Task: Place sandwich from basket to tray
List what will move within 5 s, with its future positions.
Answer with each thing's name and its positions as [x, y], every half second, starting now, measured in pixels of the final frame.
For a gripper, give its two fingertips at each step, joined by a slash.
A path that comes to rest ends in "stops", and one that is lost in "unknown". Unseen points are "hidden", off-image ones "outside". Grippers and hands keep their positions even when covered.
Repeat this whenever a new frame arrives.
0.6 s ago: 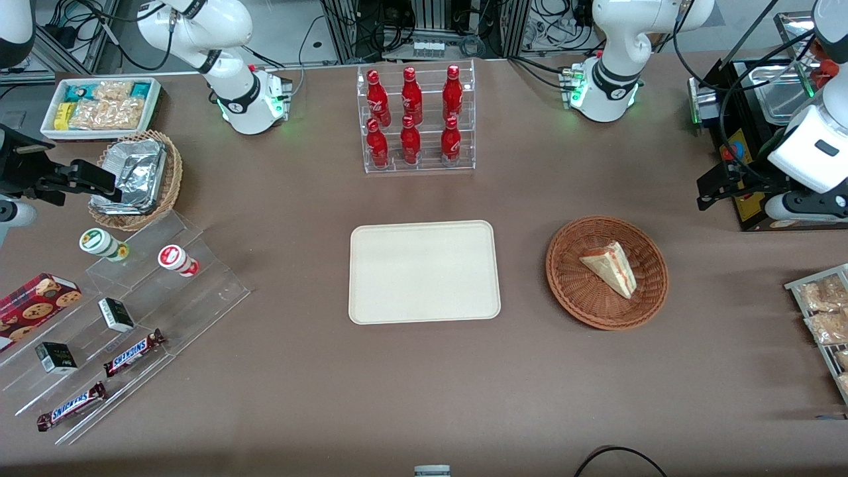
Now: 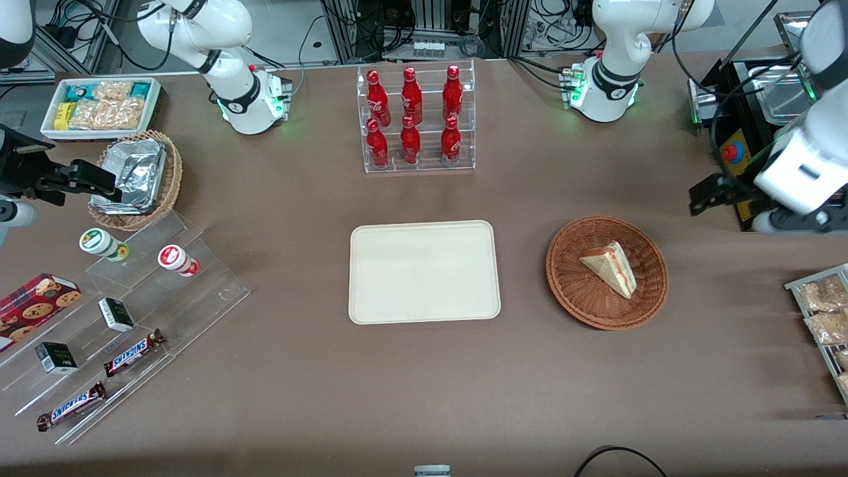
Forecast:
triangular sandwich: [611, 268] [611, 269] [611, 270] [611, 272] [612, 274] [628, 277] [566, 266] [501, 266] [436, 266] [420, 269] [417, 265]
gripper: [694, 211]/[748, 210] [643, 258]/[680, 241] [608, 261]/[633, 236] [601, 264]/[624, 239] [603, 266]/[613, 254] [621, 263]/[626, 258] [559, 246]/[567, 243] [479, 237]/[487, 235] [434, 245]/[440, 245] [420, 252]/[426, 252] [417, 250]/[424, 250]

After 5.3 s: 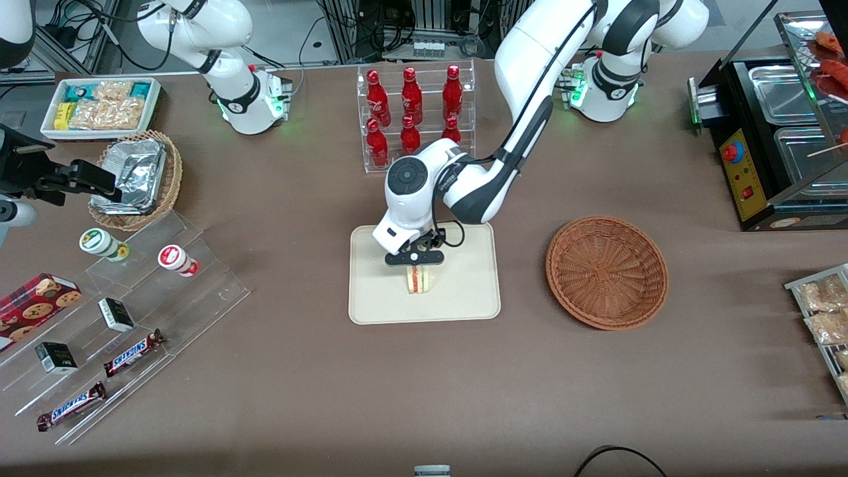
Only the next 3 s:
gripper: [406, 252]/[427, 251] [406, 260]/[446, 253] [520, 276]/[562, 256] [624, 250]/[672, 236] [697, 203]/[751, 198] [731, 188]/[786, 185] [715, 209]/[770, 208]

